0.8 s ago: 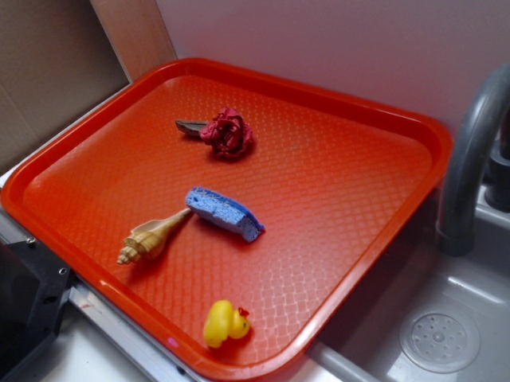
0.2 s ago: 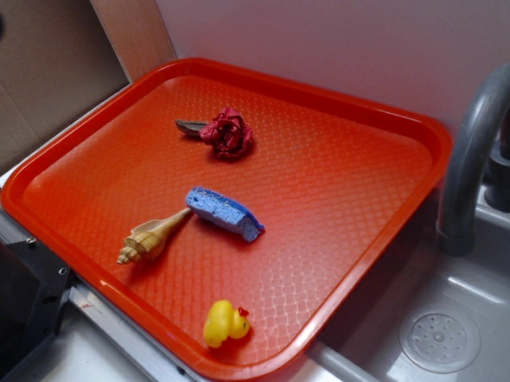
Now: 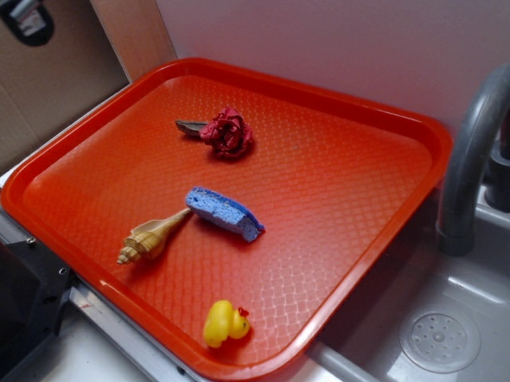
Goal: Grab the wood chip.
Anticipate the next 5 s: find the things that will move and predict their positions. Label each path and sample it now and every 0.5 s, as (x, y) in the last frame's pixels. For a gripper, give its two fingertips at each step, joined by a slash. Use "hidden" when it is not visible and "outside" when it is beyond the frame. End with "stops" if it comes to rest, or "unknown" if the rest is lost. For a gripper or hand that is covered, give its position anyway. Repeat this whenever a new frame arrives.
brown wood chip: (201, 129) (201, 129) (201, 129) (201, 129) (211, 125) (223, 121) (228, 118) (229, 116) (231, 114) (231, 108) (227, 106)
crumpled red paper: (227, 133) (227, 133) (227, 133) (227, 133) (232, 132) (238, 132) (240, 131) (241, 127) (243, 123) stops
robot's right gripper: (2, 2)/(29, 20) (88, 37)/(110, 68) (141, 89)/(148, 122) (173, 108)/(176, 140) (208, 123)/(205, 160) (226, 127)/(221, 166) (230, 125)/(229, 160) (209, 118)/(227, 145) (212, 118)/(227, 139) (216, 123)/(223, 134) (212, 124)/(219, 133)

